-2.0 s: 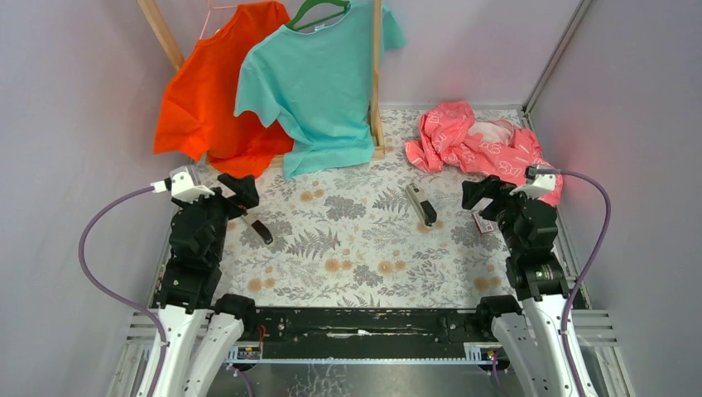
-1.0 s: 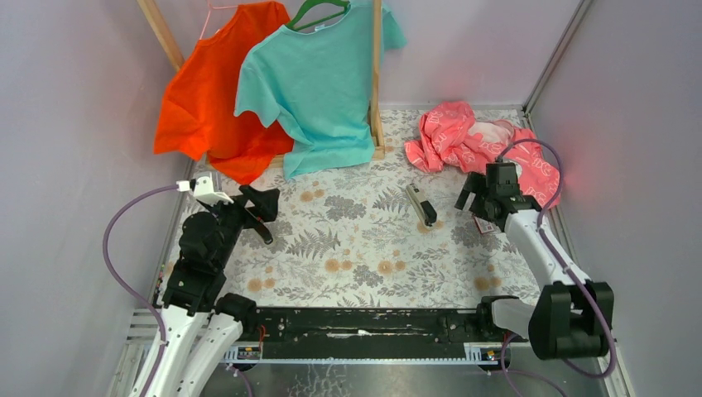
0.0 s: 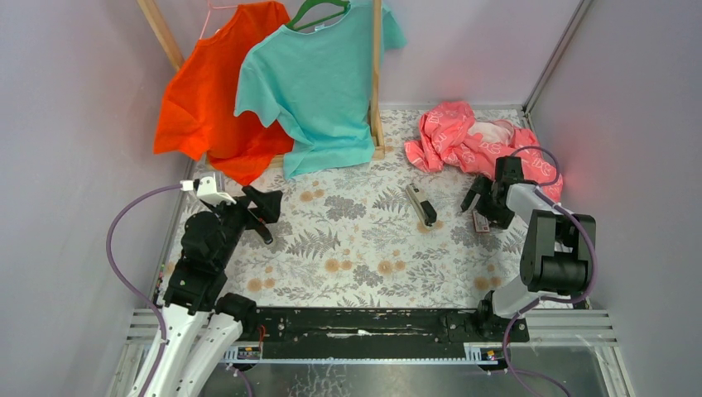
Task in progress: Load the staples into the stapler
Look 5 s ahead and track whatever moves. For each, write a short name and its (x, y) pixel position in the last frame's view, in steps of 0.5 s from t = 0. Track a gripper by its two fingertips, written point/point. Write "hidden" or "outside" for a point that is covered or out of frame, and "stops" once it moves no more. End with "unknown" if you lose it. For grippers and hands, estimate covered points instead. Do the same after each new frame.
red and white staple box: (482, 222) (475, 226) (468, 230) (458, 238) (435, 257) (403, 260) hidden (364, 248) stops
robot's left gripper: (253, 196)/(281, 192) (254, 196)/(282, 192) (254, 196)/(282, 193) (256, 197)/(284, 195) (284, 204)/(308, 203) (302, 226)/(323, 220) (298, 232)/(319, 224) (306, 232)/(325, 223) (316, 234)/(333, 226) (323, 234)/(336, 226) (331, 241)/(342, 235)
robot's right gripper: (464, 211)/(489, 224) (467, 219)/(485, 228) (465, 223)/(479, 228) (450, 236)/(464, 240) (427, 259)/(442, 261) (384, 263)/(397, 258) (361, 267)/(375, 255) (365, 263)/(380, 249) (373, 256)/(387, 241) (370, 257)/(381, 241) (370, 256)/(377, 243)

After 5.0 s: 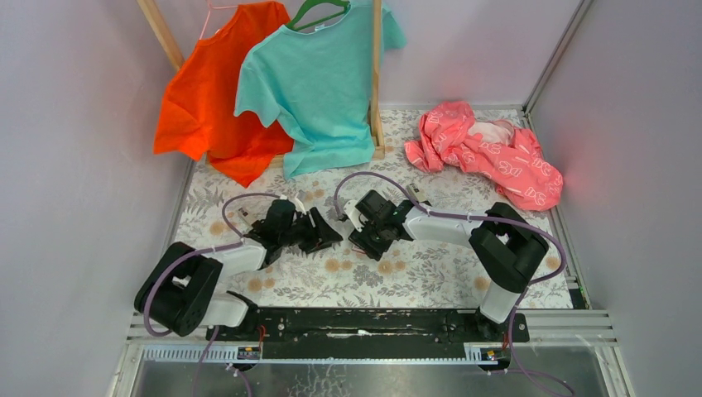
red and white staple box: (362, 248) (361, 249) (361, 249) (360, 249) (360, 249) (357, 249) (353, 249) (349, 248) stops
robot's left gripper: (332, 242)/(342, 236) (339, 243)/(346, 238) (345, 240)/(351, 237) stops
robot's right gripper: (370, 256)/(377, 243) (369, 257)/(376, 244) (368, 258)/(375, 244) (366, 256)/(371, 244) (365, 256)/(371, 244) (364, 256)/(370, 244) (361, 257)/(366, 245) (357, 258)/(362, 245) (354, 257)/(358, 245) stops

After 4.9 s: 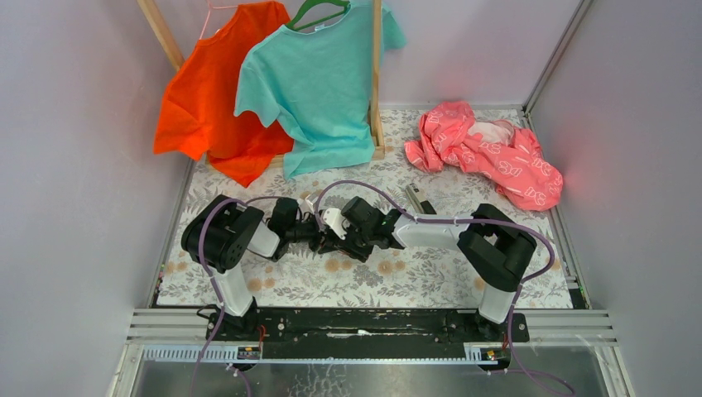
robot's left gripper: (346, 242)/(350, 238) (342, 241)/(347, 234) (326, 234)/(337, 226) (321, 244)/(335, 234) (316, 254)/(332, 242) (322, 253)/(339, 241) (328, 251)/(347, 240) (331, 248)/(350, 238) (332, 246)/(348, 239) stops
robot's right gripper: (351, 256)/(355, 244) (349, 256)/(353, 243) (347, 257)/(353, 240) (358, 267)/(369, 244) (355, 269)/(367, 248) (346, 273)/(357, 256) (361, 273)/(375, 256) (362, 266)/(377, 250) (362, 265)/(378, 249) (363, 264)/(379, 249) (357, 264)/(372, 248)

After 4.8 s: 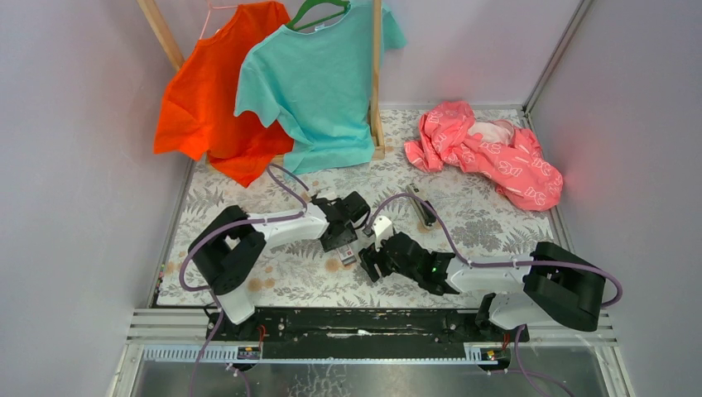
robot's right gripper: (361, 264)/(377, 248) (352, 273)/(367, 255) (358, 266)/(376, 249) (362, 264)/(380, 248) (362, 263)/(380, 248) (362, 263)/(380, 248) (353, 268)/(370, 251) (343, 269)/(360, 252) (343, 262)/(354, 252) (347, 263)/(356, 255) (352, 271)/(362, 262)

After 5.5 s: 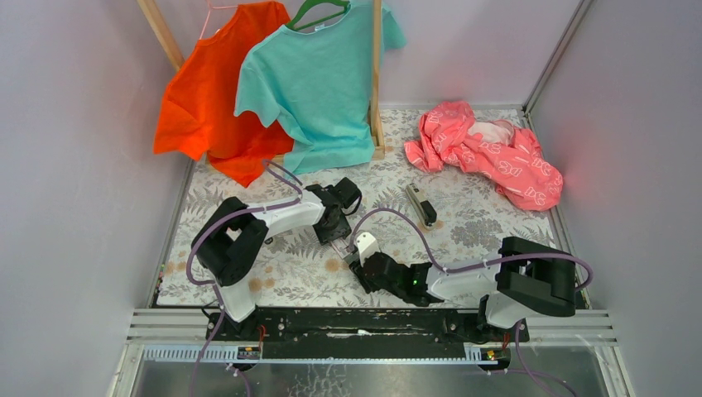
tray of grey staples: (354, 261) (354, 261) hidden hidden (355, 259) (360, 256) (365, 252) stops
robot's left gripper: (328, 242)/(339, 236) (328, 242)/(340, 236) (328, 242)/(340, 236) (328, 242)/(340, 236) (327, 241)/(340, 235) (325, 237)/(342, 227) (314, 228)/(337, 216) (284, 228)/(311, 212) (249, 243)/(273, 224) (250, 239)/(265, 227) (261, 233)/(268, 227)
robot's right gripper: (358, 275)/(368, 265) (357, 278)/(372, 264) (348, 274)/(360, 260) (357, 275)/(367, 264) (362, 274)/(374, 263) (367, 270)/(384, 256) (377, 256)/(397, 244) (377, 251)/(401, 237) (374, 247)/(399, 229) (371, 250)/(395, 231) (360, 249)/(384, 229)

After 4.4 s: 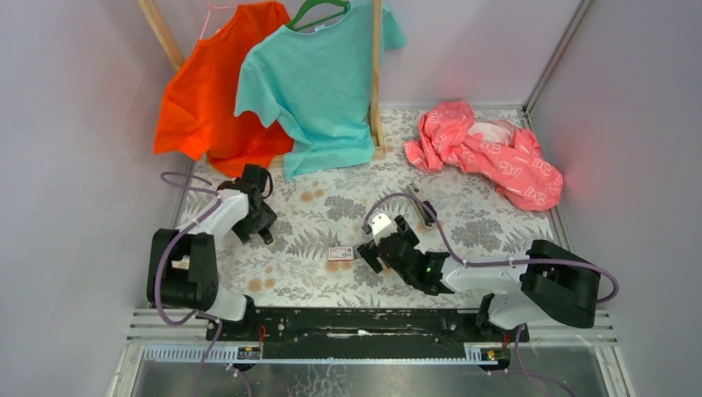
beige and black stapler: (256, 226) (265, 221) (282, 213) (311, 203) (324, 199) (327, 196) (328, 195) (328, 195) (326, 194) (329, 194) (333, 195)
robot's left gripper: (248, 239)/(265, 226) (260, 234)/(267, 228) (284, 218)/(289, 212) (315, 214)/(320, 207) (328, 212)/(332, 205) (330, 209)/(335, 203) (331, 208)/(335, 202) (330, 208)/(334, 201) (330, 210)/(333, 203) (325, 208)/(327, 201) (305, 197)/(308, 190)
robot's right gripper: (372, 250)/(395, 231) (363, 249)/(386, 229) (342, 242)/(365, 223) (331, 231)/(352, 217) (336, 220)/(349, 213) (339, 214)/(346, 211) (341, 213)/(346, 210) (341, 210)/(348, 207) (342, 210)/(342, 210) (357, 205)/(357, 205) (370, 205)/(370, 205)

